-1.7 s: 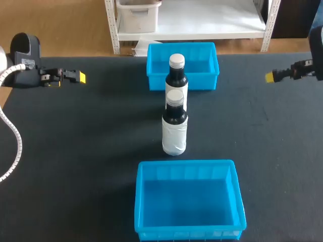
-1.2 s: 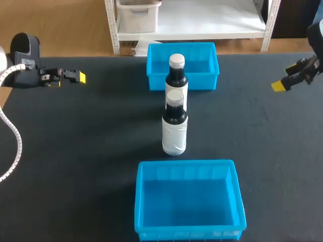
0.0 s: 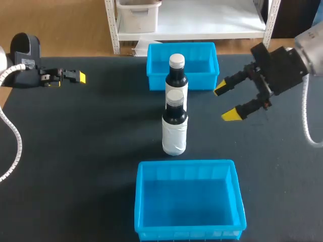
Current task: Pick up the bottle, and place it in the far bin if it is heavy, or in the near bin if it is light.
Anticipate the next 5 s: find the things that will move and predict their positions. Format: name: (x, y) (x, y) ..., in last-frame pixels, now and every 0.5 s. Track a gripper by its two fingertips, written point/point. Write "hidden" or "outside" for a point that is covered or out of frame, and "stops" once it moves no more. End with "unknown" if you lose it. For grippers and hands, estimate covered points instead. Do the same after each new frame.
dark bottle with white label and cap: (175, 124) (175, 124) (175, 124) (175, 124) (174, 124) (174, 124) (182, 123) (203, 115) (220, 109) (229, 107) (245, 81)
robot's right gripper: (224, 116)/(216, 93) (199, 117)/(190, 95) (185, 119)/(178, 97) (176, 121)/(170, 100) (173, 119)/(168, 101) (170, 115)/(167, 105) (174, 115)/(170, 106) (199, 103)/(194, 94) (226, 94)/(219, 85) (232, 96)/(224, 85) (242, 68)/(236, 59)

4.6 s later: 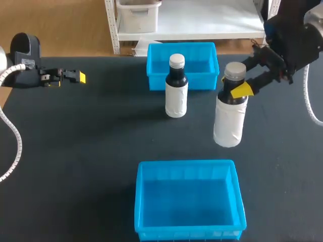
dark bottle with white label and cap: (231, 107) (249, 75) (247, 51) (221, 33) (190, 27) (171, 34) (165, 42) (168, 50) stops
robot's right gripper: (231, 94)/(223, 83) (246, 60)/(242, 51) (248, 36)/(247, 28) (216, 15)/(217, 8) (183, 11)/(185, 5) (161, 19)/(164, 13) (157, 30)/(161, 23) (161, 37)/(165, 31) (162, 40)/(167, 32) (181, 36)/(188, 24) (215, 48)/(214, 33)

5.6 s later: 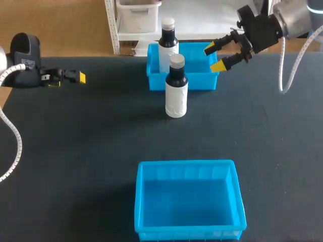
dark bottle with white label and cap: (177, 87) (177, 87) (177, 87) (177, 87) (177, 87) (179, 87) (191, 82) (221, 82) (253, 75) (268, 60) (265, 48)
robot's right gripper: (211, 69)/(205, 54) (202, 80)/(198, 64) (188, 83)/(189, 64) (179, 82)/(179, 63) (175, 79)/(175, 64) (175, 76)/(175, 68) (186, 68)/(186, 60) (218, 69)/(219, 61) (252, 61)/(254, 53) (266, 46)/(269, 38) (266, 33)/(267, 26)

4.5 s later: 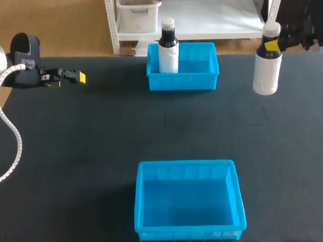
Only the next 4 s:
dark bottle with white label and cap: (268, 60) (265, 48) (266, 39) (253, 55) (227, 93) (200, 133) (178, 162) (165, 174) (164, 173)
robot's right gripper: (266, 46)/(269, 38) (266, 33)/(267, 26) (269, 20)/(267, 12) (258, 37)/(252, 28) (228, 81)/(217, 72) (202, 118)/(189, 109) (179, 158)/(165, 147) (164, 162)/(151, 152) (165, 164)/(153, 155)

